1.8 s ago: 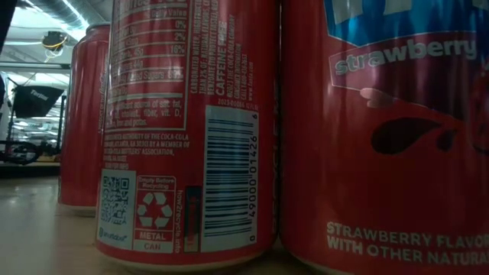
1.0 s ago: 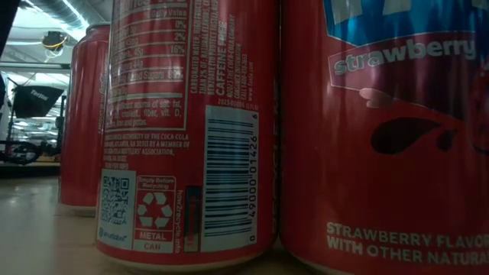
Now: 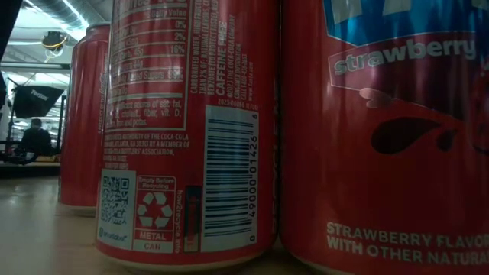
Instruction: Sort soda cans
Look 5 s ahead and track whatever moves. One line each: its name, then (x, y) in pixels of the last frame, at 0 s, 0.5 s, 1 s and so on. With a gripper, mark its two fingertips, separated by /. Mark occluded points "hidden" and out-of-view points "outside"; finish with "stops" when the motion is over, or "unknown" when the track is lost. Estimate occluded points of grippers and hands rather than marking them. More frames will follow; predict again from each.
gripper: outside outside outside outside outside outside (140, 44)/(179, 40) (132, 71)/(174, 67) (127, 92)/(169, 88) (126, 99)/(165, 95) (128, 96)/(161, 92)

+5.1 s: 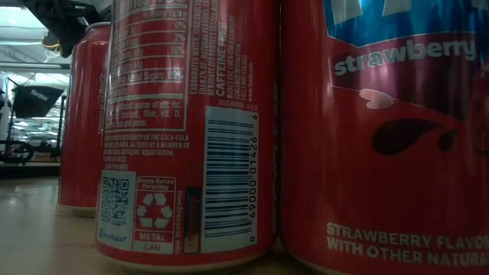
gripper: (128, 95)/(160, 92) (138, 50)/(172, 46) (149, 15)/(183, 11) outside outside outside outside outside outside outside outside

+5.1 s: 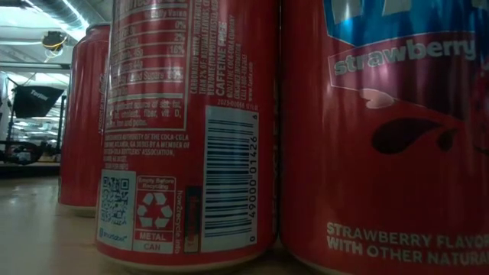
gripper: outside (145, 50)/(187, 46) (138, 80)/(180, 76) (129, 97)/(169, 93) (127, 103)/(162, 99) (133, 87)/(165, 83) (140, 59)/(174, 56) (148, 32)/(182, 28) outside outside outside

